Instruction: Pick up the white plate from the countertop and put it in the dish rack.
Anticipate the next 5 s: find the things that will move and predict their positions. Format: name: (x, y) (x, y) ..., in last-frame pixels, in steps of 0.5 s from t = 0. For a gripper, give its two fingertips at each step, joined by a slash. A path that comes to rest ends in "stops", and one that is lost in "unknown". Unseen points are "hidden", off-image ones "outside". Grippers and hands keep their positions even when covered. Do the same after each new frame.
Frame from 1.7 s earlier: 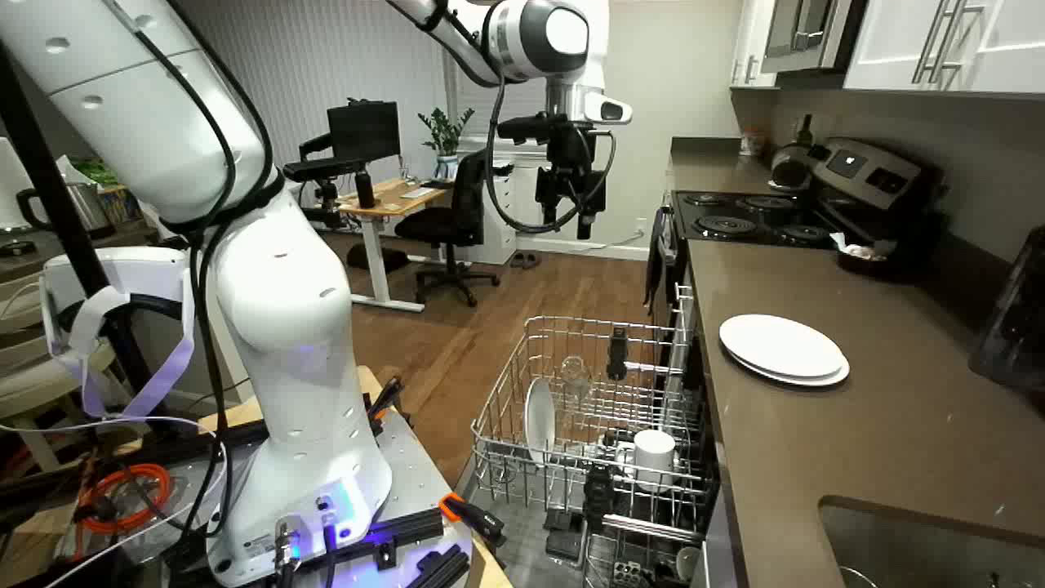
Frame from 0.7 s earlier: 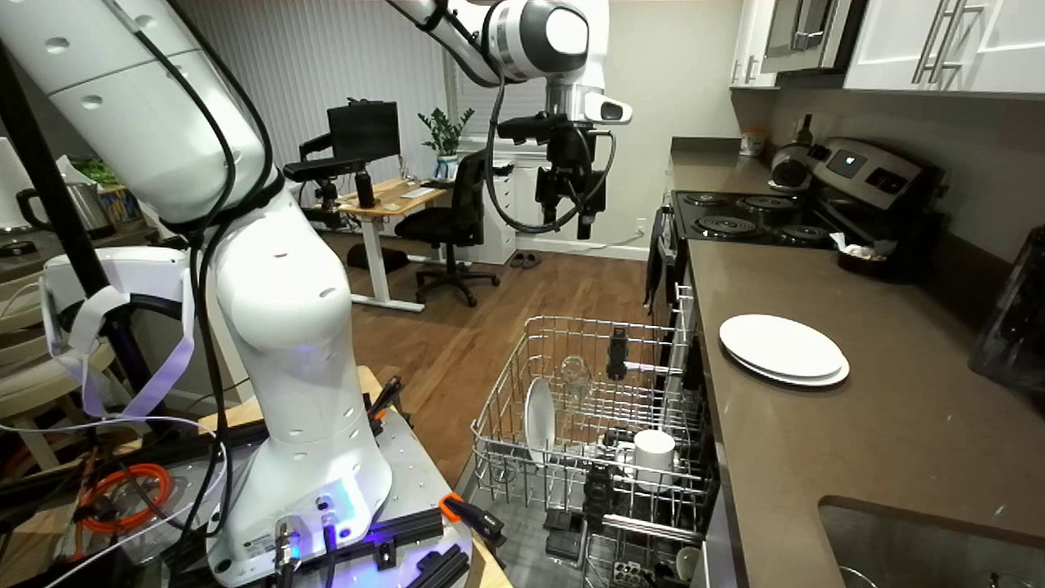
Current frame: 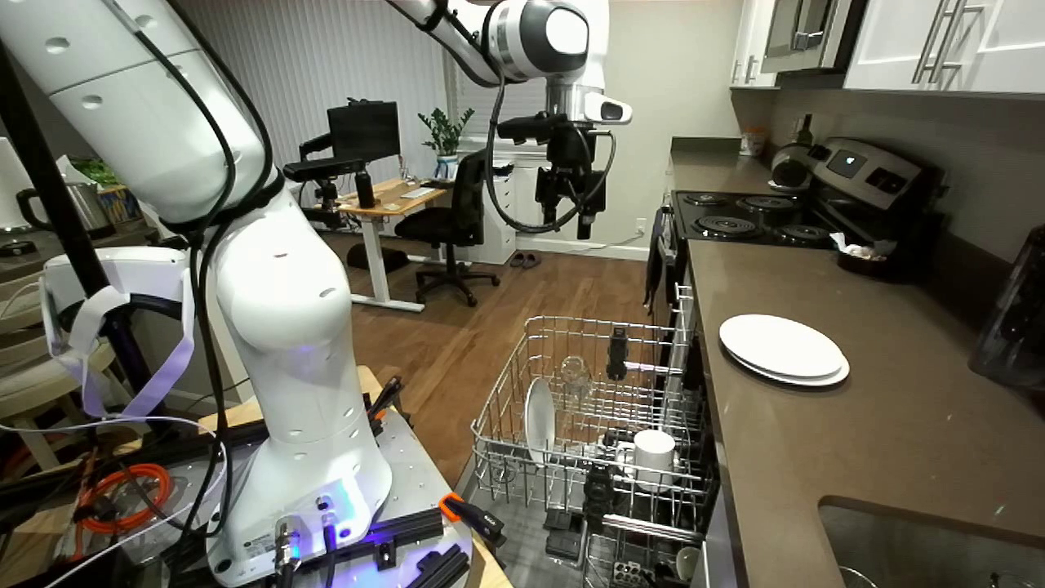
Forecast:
gripper: (583, 239)/(551, 231) (585, 240)/(553, 232) (623, 237)/(586, 235) (667, 235)/(625, 237) (706, 257)/(661, 265) (743, 270)/(700, 286) (748, 270)/(706, 286) (743, 285)/(705, 301) (754, 297)/(725, 313) (761, 298)/(735, 314) (766, 294)/(735, 313)

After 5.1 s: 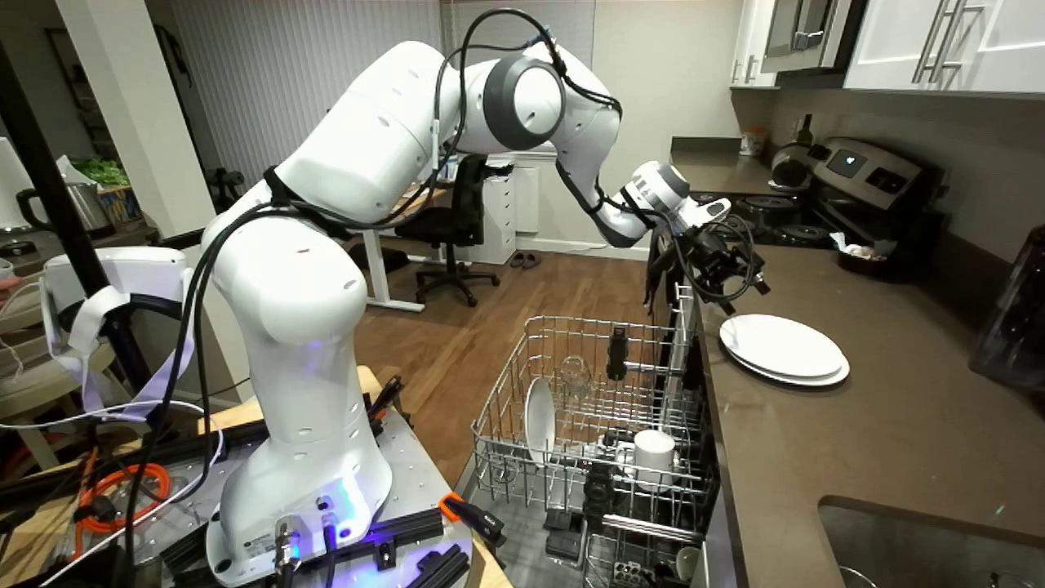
gripper: (766, 294)/(735, 313) (765, 298)/(737, 315) (764, 300)/(735, 318) (760, 312)/(738, 326) (751, 322)/(740, 329) (749, 320)/(747, 322) stops

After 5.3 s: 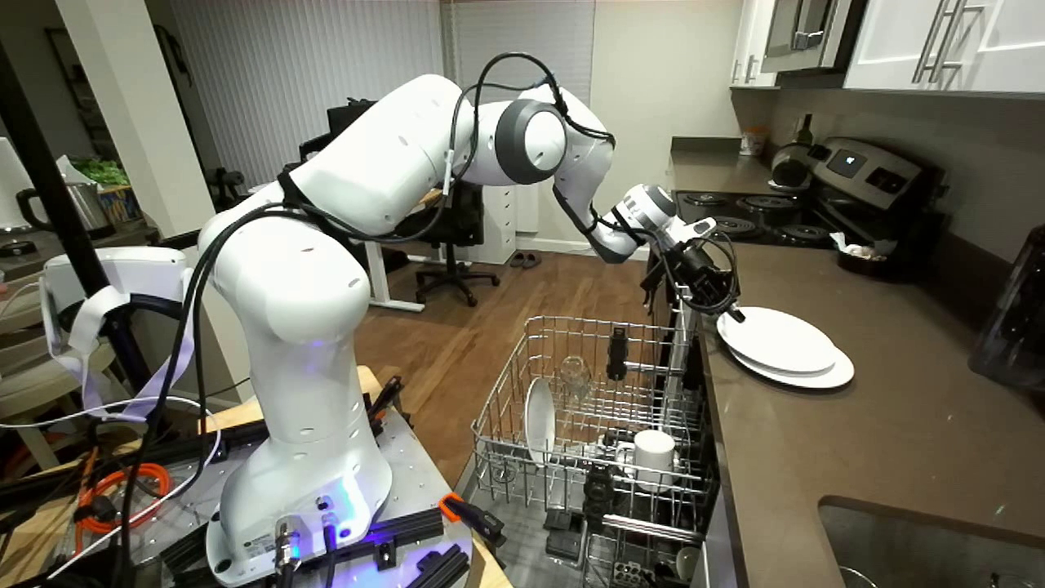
white plate: (776, 340) (777, 333) (749, 307) (735, 306) (720, 305) (696, 305) (676, 299) (661, 300) (646, 305) (630, 310) (624, 309)
gripper: (744, 321)/(739, 324) (744, 312)/(742, 314) (718, 289)/(717, 291) (704, 279)/(702, 281) (693, 287)/(691, 289) (671, 288)/(669, 290) (651, 282)/(649, 284) (639, 277)/(638, 279) (628, 284)/(626, 286) (607, 285)/(605, 286) (604, 282)/(602, 283)

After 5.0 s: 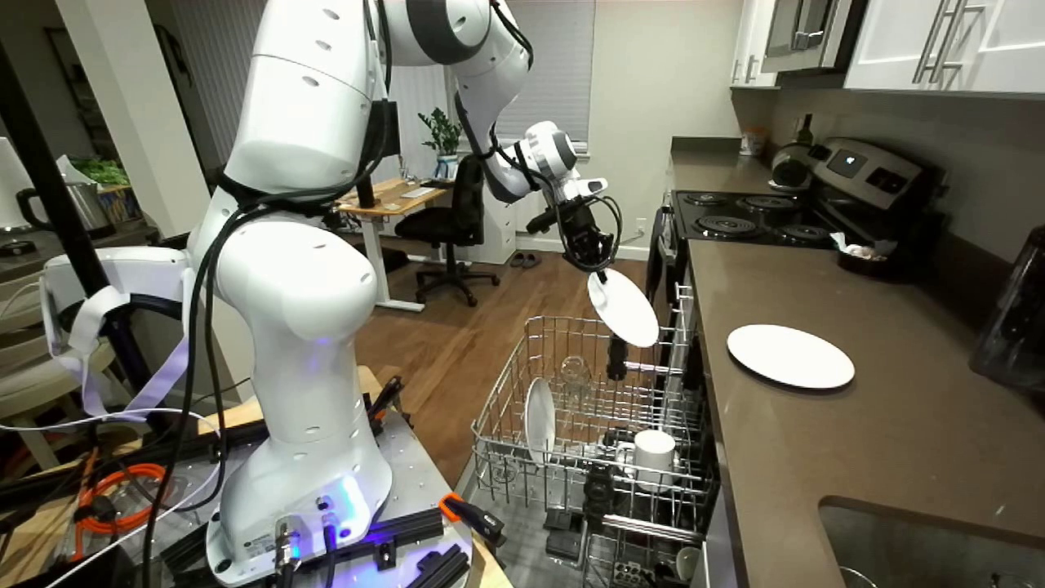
white plate: (624, 309) (614, 325) (613, 339) (622, 352) (628, 352) (633, 358) (637, 364) (637, 369) (637, 379) stops
gripper: (604, 282)/(602, 283) (595, 297)/(593, 298) (599, 314)/(596, 315) (609, 327)/(607, 327) (622, 325)/(619, 325) (629, 333)/(626, 332) (632, 336)/(630, 335) (632, 340)/(630, 340) (632, 348)/(629, 347) stops

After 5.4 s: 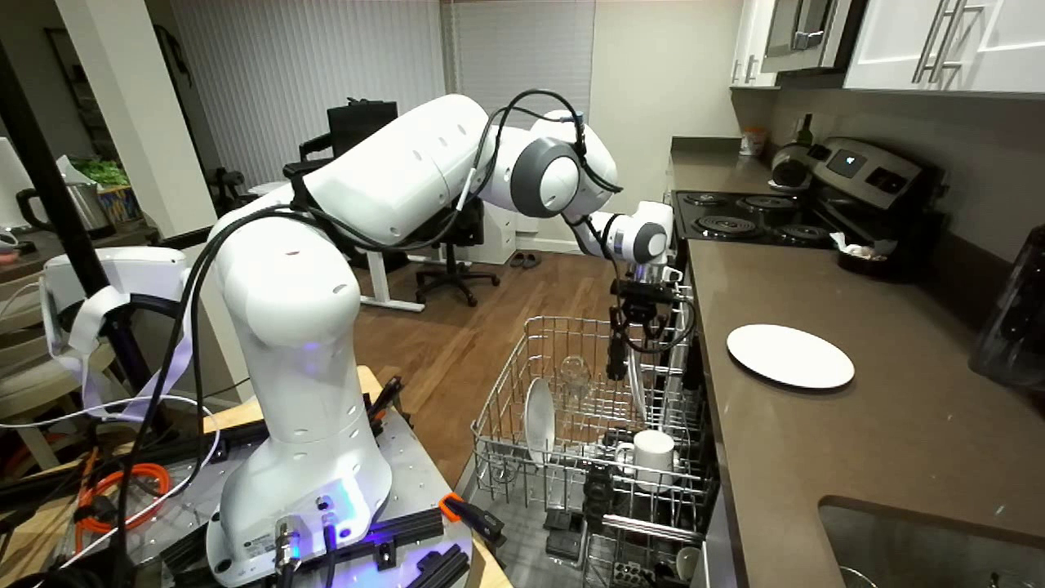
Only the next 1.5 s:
gripper: (644, 353)/(623, 348) (646, 339)/(613, 333) (638, 320)/(607, 317) (635, 304)/(602, 305)

